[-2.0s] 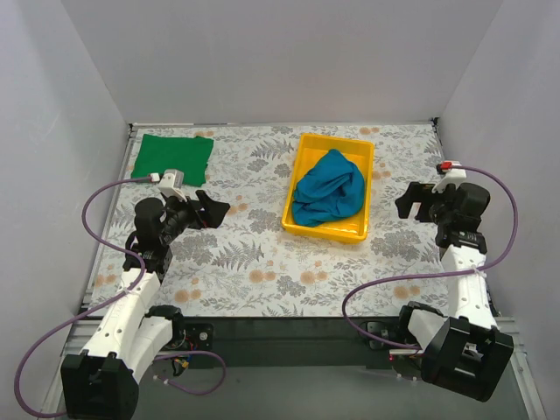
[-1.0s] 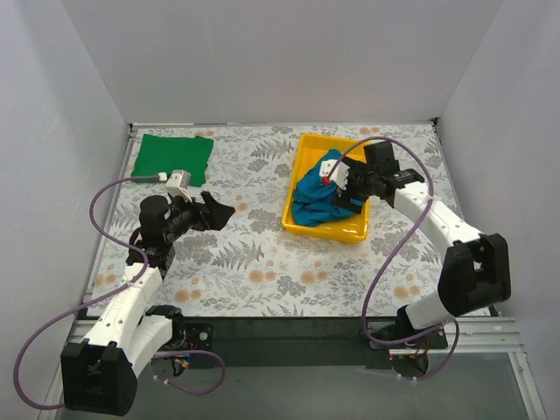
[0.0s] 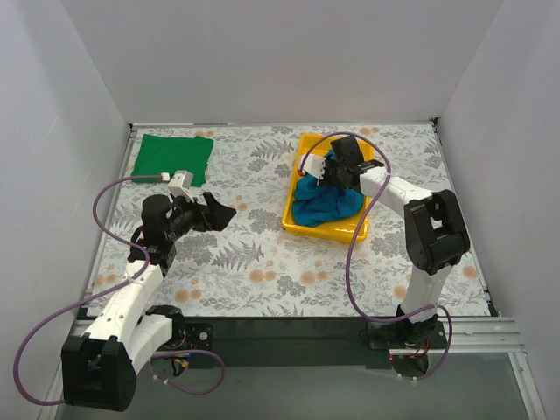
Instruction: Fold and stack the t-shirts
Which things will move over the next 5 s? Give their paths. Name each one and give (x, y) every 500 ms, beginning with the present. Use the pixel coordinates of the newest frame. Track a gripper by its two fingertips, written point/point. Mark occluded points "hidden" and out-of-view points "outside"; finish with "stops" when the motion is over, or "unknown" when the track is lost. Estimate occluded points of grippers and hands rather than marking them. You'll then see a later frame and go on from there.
teal t-shirt: (328, 191) (329, 190) (360, 182) (390, 179) (403, 184) (418, 203) (419, 213) (411, 219) stops
yellow plastic tray: (329, 187) (329, 187) (329, 187) (329, 187) (329, 187) (329, 187) (329, 187) (329, 187) (329, 187) (329, 187) (304, 197)
robot's left gripper: (213, 208)/(236, 210) (215, 210)/(238, 212) (217, 210)/(239, 213) (218, 211)/(241, 214) (219, 211)/(242, 214) (220, 211)/(242, 215) (221, 211)/(243, 215) (222, 212)/(243, 216) (241, 202)/(262, 200) (276, 188)/(298, 189) (283, 191)/(286, 191)
robot's right gripper: (333, 177)/(333, 176) (333, 165)/(333, 165) (362, 133)/(362, 133) (428, 127)/(428, 127) (455, 129)/(455, 129) (468, 121)/(468, 121) (436, 154)/(436, 154) (423, 198)/(434, 195) (395, 216)/(423, 205) stops

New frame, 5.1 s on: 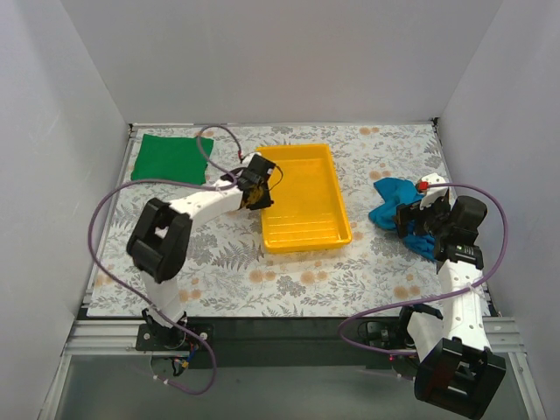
yellow plastic tray: (301, 198) (227, 226) (215, 224) (228, 224) (232, 241) (233, 243) (223, 243) (196, 244) (168, 244) (151, 236) (144, 238)
robot's left gripper: (261, 204)/(265, 203) (197, 253)/(200, 250) (184, 242)/(188, 239) (197, 256)/(201, 253) (192, 262)/(210, 247) (246, 224)/(266, 210) (253, 225)/(260, 222) (241, 230)/(244, 230) (212, 236)/(216, 235) (193, 237)/(197, 238) (185, 236)/(189, 236)

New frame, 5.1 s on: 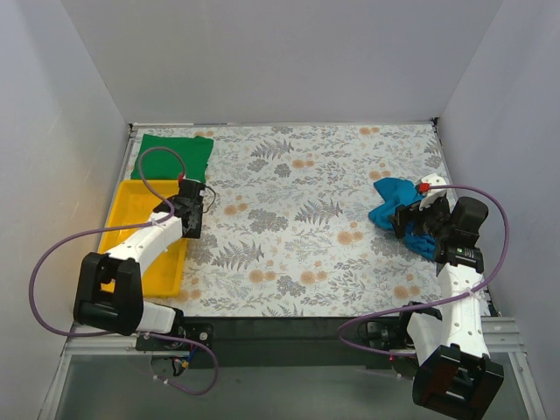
teal t-shirt: (411, 219) (411, 219) (411, 219) (409, 220) (378, 218) (350, 222) (335, 228) (335, 228) (336, 228) (338, 228) (333, 217)
robot's left gripper: (172, 232)/(187, 234) (175, 198)/(206, 195) (211, 208)/(237, 210) (216, 212)/(242, 219) (240, 219)/(259, 232) (247, 226)/(264, 242) (249, 231)/(266, 238) (276, 237)/(296, 236) (289, 223)/(307, 222) (299, 219)/(300, 219) (276, 189)/(278, 189)
robot's right gripper: (389, 215)/(416, 202) (384, 219)/(410, 205) (400, 206)/(421, 197) (405, 209)/(408, 208) (365, 179)/(365, 179) (333, 172)/(336, 167) (352, 205)/(367, 188) (347, 251)/(357, 237) (337, 251)/(344, 239) (334, 242)/(334, 242) (367, 192)/(367, 192)

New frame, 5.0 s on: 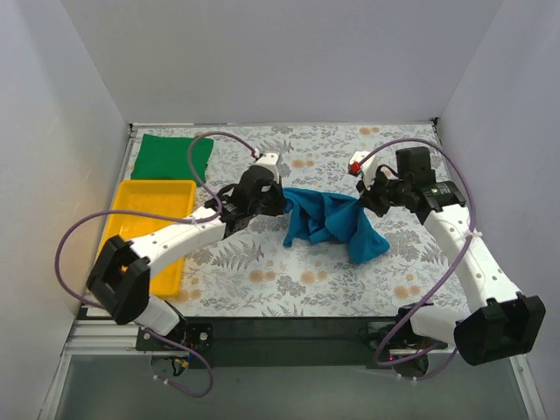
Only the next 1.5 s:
teal t-shirt: (334, 220) (319, 181) (303, 195) (305, 228)
robot's left gripper: (283, 201)/(285, 201) (245, 159)/(248, 159) (213, 158)/(216, 159) (225, 189)/(227, 189)
robot's right gripper: (358, 203)/(358, 203) (395, 151)/(395, 151) (397, 154)/(397, 154) (373, 188)/(373, 188)

